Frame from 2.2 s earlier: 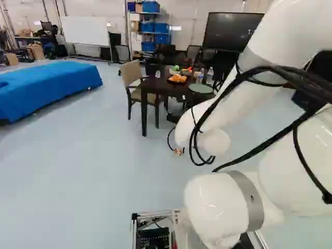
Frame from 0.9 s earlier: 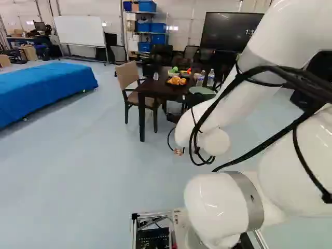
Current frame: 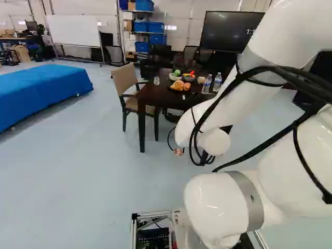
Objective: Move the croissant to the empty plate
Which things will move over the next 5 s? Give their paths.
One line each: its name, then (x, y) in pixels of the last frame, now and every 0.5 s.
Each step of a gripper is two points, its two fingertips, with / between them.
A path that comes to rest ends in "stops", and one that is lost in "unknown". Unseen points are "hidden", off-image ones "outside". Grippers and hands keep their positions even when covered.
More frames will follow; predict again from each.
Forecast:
golden croissant: (179, 84) (184, 87) (189, 91) (190, 95) (187, 98) (182, 100) (180, 101) (178, 103) (177, 103) (177, 103) hidden
robot's right gripper: (171, 114)/(194, 114) (171, 114)/(194, 114) (171, 114)/(194, 114) (171, 114)/(194, 114) (171, 114)/(194, 114) (171, 114)/(194, 114) (171, 114)/(194, 114) (171, 114)/(194, 114) (171, 114)/(194, 114) (171, 114)/(194, 114) (170, 106)/(192, 106)

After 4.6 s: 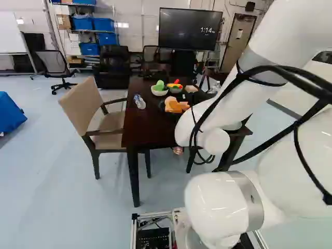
robot's right gripper: (171, 114)/(194, 113) (170, 104)/(192, 104) (169, 99)/(190, 99) (168, 98)/(188, 98) (166, 99)/(186, 98) (166, 100)/(185, 99) (167, 102)/(185, 100) (168, 104)/(186, 101) stops

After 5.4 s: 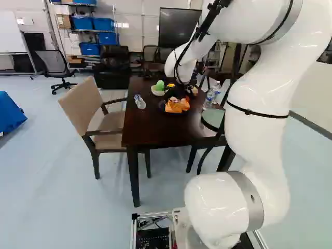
golden croissant: (177, 103) (177, 103) (177, 103) (177, 103) (177, 103) (177, 103) (177, 103) (178, 102) (181, 98) (187, 93) (194, 92)
robot's right gripper: (168, 105)/(186, 102) (168, 105)/(186, 102) (170, 105)/(184, 103) (171, 105)/(183, 103) (172, 105)/(181, 104) (173, 105)/(181, 104) (173, 105)/(181, 104) (174, 101)/(181, 100) (175, 96)/(183, 95) (182, 91)/(190, 90) (190, 88)/(198, 88)

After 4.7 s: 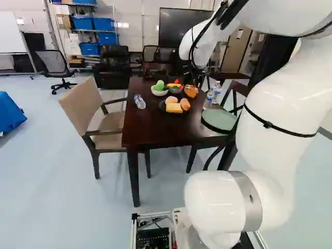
golden croissant: (190, 91) (196, 92) (203, 95) (210, 98) (219, 101) (228, 101) (229, 104) (229, 108) (227, 112) (224, 117) (223, 121)
robot's right gripper: (185, 89)/(194, 88) (191, 89)/(200, 89) (196, 92)/(205, 92) (204, 95)/(214, 94) (214, 97)/(223, 97) (222, 97)/(232, 98) (225, 99)/(235, 100) (223, 104)/(233, 105) (222, 109)/(231, 110) (220, 114)/(229, 115) (217, 113)/(234, 115)

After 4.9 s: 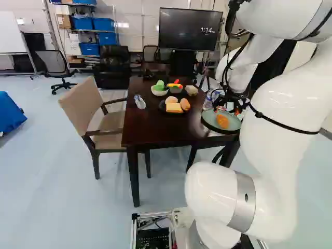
robot's right gripper: (218, 113)/(232, 115) (215, 110)/(238, 112) (213, 106)/(236, 108) (206, 104)/(229, 105) (198, 105)/(221, 104) (190, 104)/(212, 103) (181, 105)/(203, 102) (173, 105)/(195, 102) (172, 105)/(194, 102) (171, 106)/(193, 103) (170, 108)/(191, 105)

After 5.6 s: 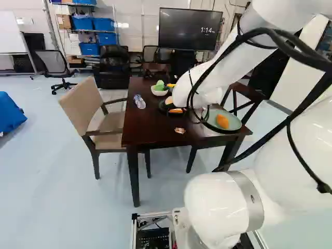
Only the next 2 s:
robot's right gripper: (169, 110)/(190, 108) (169, 112)/(190, 111) (170, 113)/(192, 112) stops

